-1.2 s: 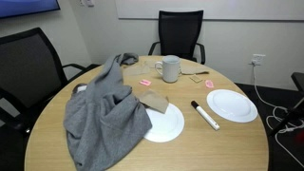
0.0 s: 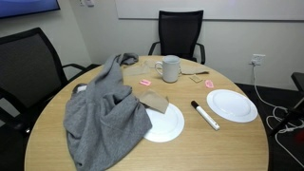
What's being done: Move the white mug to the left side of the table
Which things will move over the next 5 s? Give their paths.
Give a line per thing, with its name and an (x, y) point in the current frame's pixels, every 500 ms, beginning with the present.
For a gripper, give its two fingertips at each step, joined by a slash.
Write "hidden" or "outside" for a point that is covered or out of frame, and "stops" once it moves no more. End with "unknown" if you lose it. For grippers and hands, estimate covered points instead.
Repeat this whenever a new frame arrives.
gripper: outside outside outside outside outside (191, 7)/(197, 12) (189, 14)/(196, 19) (186, 32)/(193, 37) (183, 38)/(189, 46) (181, 50)/(187, 58) (174, 57)/(180, 65)

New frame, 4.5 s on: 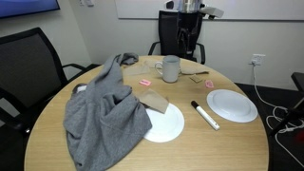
white mug: (170, 69) (170, 69) (170, 69) (170, 69) (167, 69) (168, 71) (174, 75) (181, 82) (183, 83) stops
gripper: (180, 50)/(187, 58) (174, 57)/(180, 65) (169, 61)/(174, 69) (168, 67)/(171, 73) (169, 69)/(169, 70) (169, 70)/(170, 71) (176, 75)/(177, 76) (186, 82)/(188, 85) (188, 80)/(195, 89) (190, 59)/(200, 70) (202, 32)/(213, 40)

